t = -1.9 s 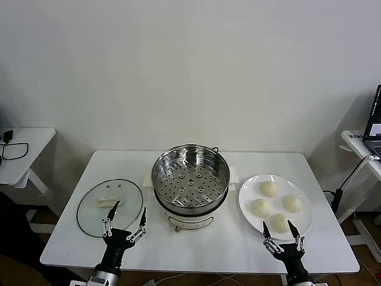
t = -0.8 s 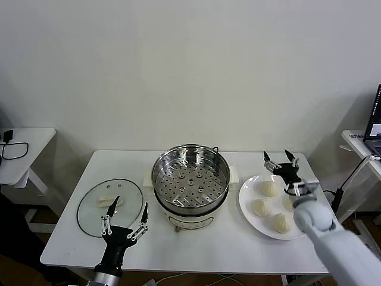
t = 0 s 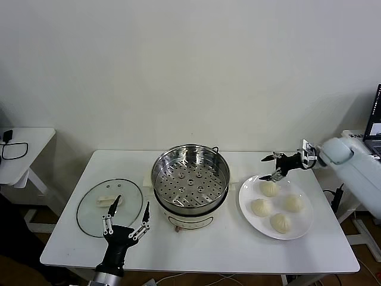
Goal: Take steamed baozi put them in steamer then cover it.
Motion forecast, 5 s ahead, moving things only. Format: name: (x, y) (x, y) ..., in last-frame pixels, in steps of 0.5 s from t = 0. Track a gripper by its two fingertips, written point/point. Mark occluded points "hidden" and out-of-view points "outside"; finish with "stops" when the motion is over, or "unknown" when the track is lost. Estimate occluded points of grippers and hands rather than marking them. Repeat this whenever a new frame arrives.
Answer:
white baozi: (269, 189) (269, 189) (268, 189) (267, 188) (263, 177) (236, 148) (203, 149) (192, 162) (189, 166) stops
robot's left gripper: (118, 197)/(148, 204) (117, 197)/(147, 203) (116, 198)/(145, 204) (115, 197)/(144, 203) (114, 195)/(144, 201) (113, 195)/(144, 200) (112, 195)/(143, 200) (110, 194)/(141, 199) (110, 194)/(141, 199) (110, 193)/(141, 198) (114, 193)/(144, 198)
robot's right gripper: (267, 165)/(266, 183) (272, 175)/(277, 193) (270, 179)/(276, 197) (268, 182)/(273, 198) (263, 170)/(270, 184) (224, 140)/(239, 151) (193, 153)/(211, 157) (186, 164)/(204, 166) (182, 166)/(202, 168) (195, 151)/(216, 159) (246, 152)/(259, 170)

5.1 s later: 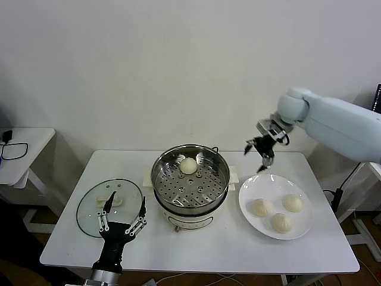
white baozi: (261, 207) (261, 207) (261, 207) (260, 207) (260, 192) (239, 155) (200, 163) (179, 176) (173, 181) stops
robot's left gripper: (113, 193)/(144, 198) (112, 194)/(143, 199) (111, 195)/(142, 200) (110, 194)/(141, 199) (110, 192)/(141, 196) (111, 190)/(142, 195) (110, 188)/(141, 192) stops
robot's right gripper: (252, 160)/(264, 178) (262, 189)/(271, 208) (261, 196)/(268, 215) (261, 199)/(267, 215) (261, 183)/(267, 198) (236, 148)/(244, 163) (198, 159)/(206, 174) (179, 170)/(185, 185) (173, 175)/(178, 191) (179, 168)/(188, 188) (241, 161)/(252, 181)

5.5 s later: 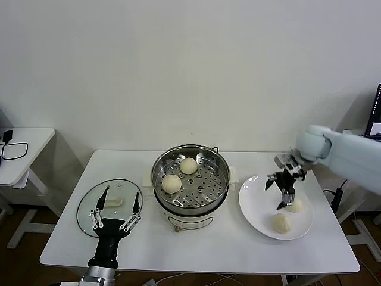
white baozi: (281, 223) (281, 223) (280, 222) (264, 214) (237, 199) (210, 185) (197, 188) (195, 195) stops
robot's right gripper: (270, 191)/(281, 211) (278, 209)/(289, 230) (280, 214)/(289, 232) (278, 202)/(287, 217) (239, 157)/(253, 169) (201, 169)/(220, 173) (191, 190)/(209, 188) (190, 198)/(208, 195) (187, 192)/(210, 188) (223, 153)/(243, 165) (282, 164)/(293, 183)

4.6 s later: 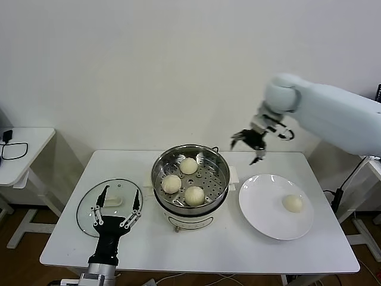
white baozi: (293, 203) (293, 203) (293, 202) (293, 200) (293, 199) (266, 166) (229, 160) (211, 168) (209, 175) (211, 176) (211, 178)
robot's right gripper: (237, 150)/(255, 165) (287, 170)/(297, 189) (295, 190)/(302, 209) (293, 195)/(300, 213) (294, 194)/(299, 208) (270, 161)/(277, 175) (229, 152)/(237, 166) (211, 162)/(219, 175) (211, 168)/(218, 181) (212, 169)/(220, 184) (207, 164)/(217, 182)

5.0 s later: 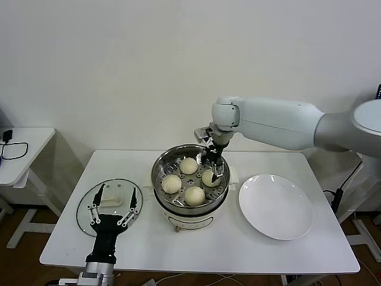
glass lid with white handle: (110, 208) (110, 208) (110, 208) (110, 208) (110, 208) (110, 208) (110, 208) (110, 208) (110, 207) (113, 200) (121, 184)
robot's left gripper: (102, 186)/(134, 190) (94, 180)/(126, 184) (89, 175)/(119, 181) (94, 186)/(114, 197) (98, 197)/(108, 209) (100, 194)/(107, 206) (101, 190)/(107, 202) (103, 187)/(108, 199) (104, 185)/(109, 197) (107, 189)/(109, 194) (102, 188)/(103, 190)
robot's right gripper: (207, 164)/(217, 182) (186, 130)/(186, 153) (237, 92)/(215, 107) (289, 126)/(264, 128) (301, 161)/(277, 159) (301, 173)/(277, 171) (301, 177)/(277, 174) (301, 178)/(277, 176) (301, 179)/(277, 177) (303, 178)/(278, 175) (303, 177)/(278, 174)

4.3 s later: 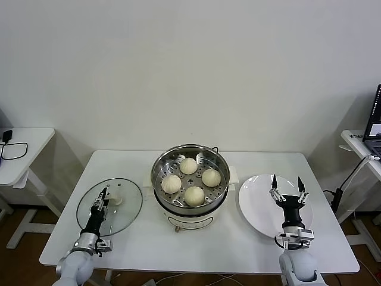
glass lid with white handle: (110, 207) (118, 190) (126, 174) (134, 158) (174, 168) (190, 173) stops
robot's left gripper: (106, 187)/(109, 195) (107, 192)/(108, 193) (88, 170)/(89, 172) (116, 138)/(118, 140) (173, 145)/(174, 147) (190, 150)/(190, 153) (192, 153)/(192, 155) (191, 154)/(191, 156) (189, 153)/(189, 157) (187, 150)/(188, 164) (169, 146)/(180, 165)

